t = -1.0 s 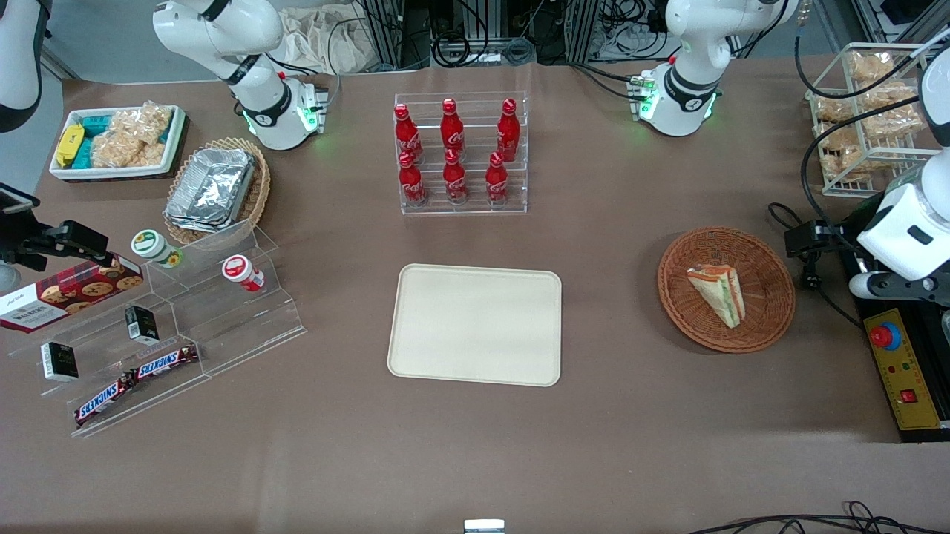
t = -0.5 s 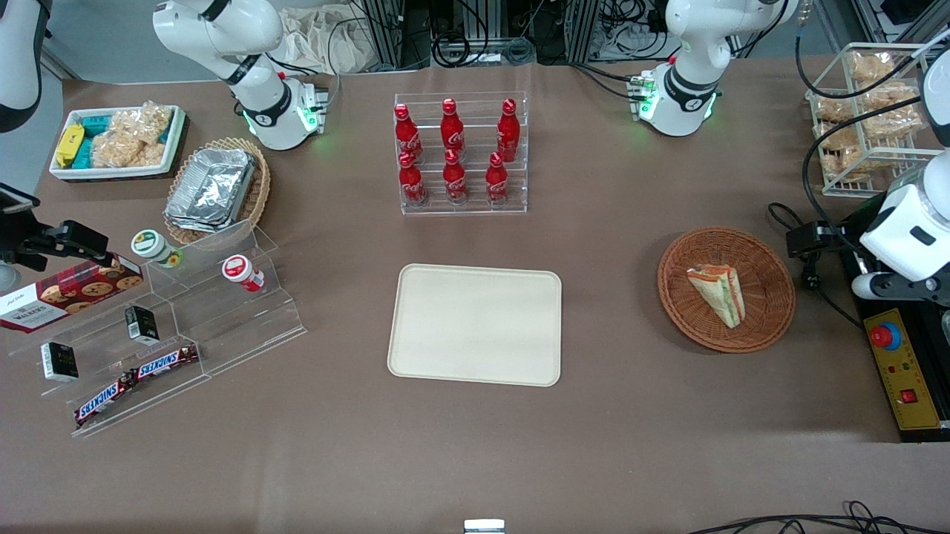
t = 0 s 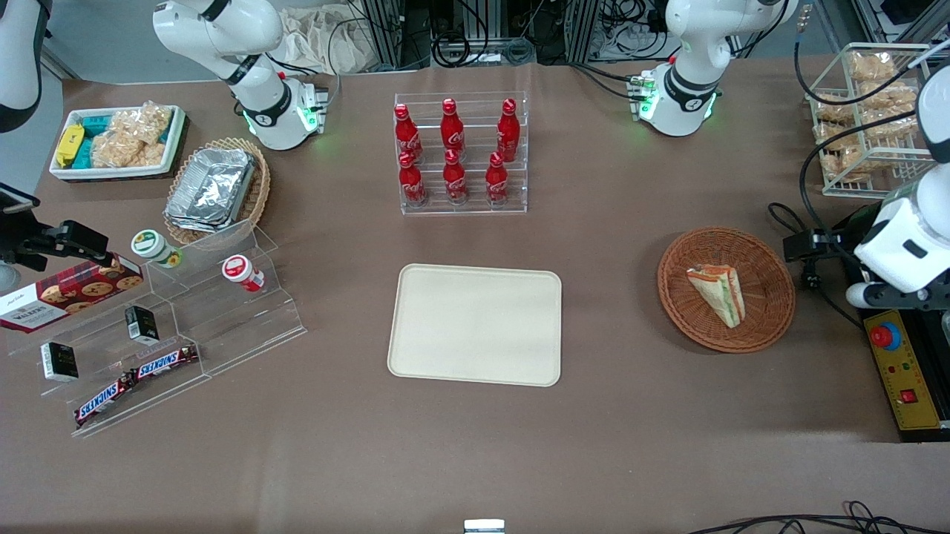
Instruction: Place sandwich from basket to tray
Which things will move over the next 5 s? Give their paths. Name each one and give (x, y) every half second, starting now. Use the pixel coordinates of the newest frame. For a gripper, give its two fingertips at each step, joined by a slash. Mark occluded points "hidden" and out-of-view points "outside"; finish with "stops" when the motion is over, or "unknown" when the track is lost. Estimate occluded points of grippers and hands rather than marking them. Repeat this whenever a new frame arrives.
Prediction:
wrapped triangular sandwich: (718, 292) (718, 292) (718, 292) (718, 292) (718, 292) (718, 292) (733, 292) (766, 293) (695, 295) hidden hidden
gripper: (787, 260)/(848, 260) (766, 265)/(821, 265) (731, 283)/(778, 279) (722, 294)/(763, 284) (712, 304)/(748, 289) (710, 299)/(731, 290) (730, 294)/(737, 291) (772, 294)/(780, 291) (681, 301)/(689, 300) (599, 319)/(607, 319) (546, 314)/(553, 315)

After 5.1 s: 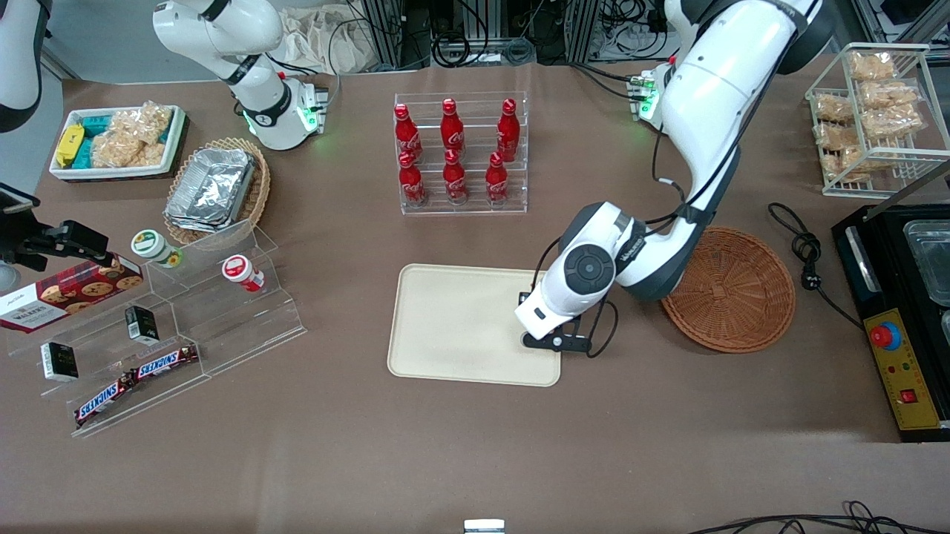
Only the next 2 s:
gripper: (540, 314)/(547, 315) (531, 323)/(551, 325) (536, 312)/(577, 313) (583, 312)/(629, 311) (671, 280)/(725, 282)

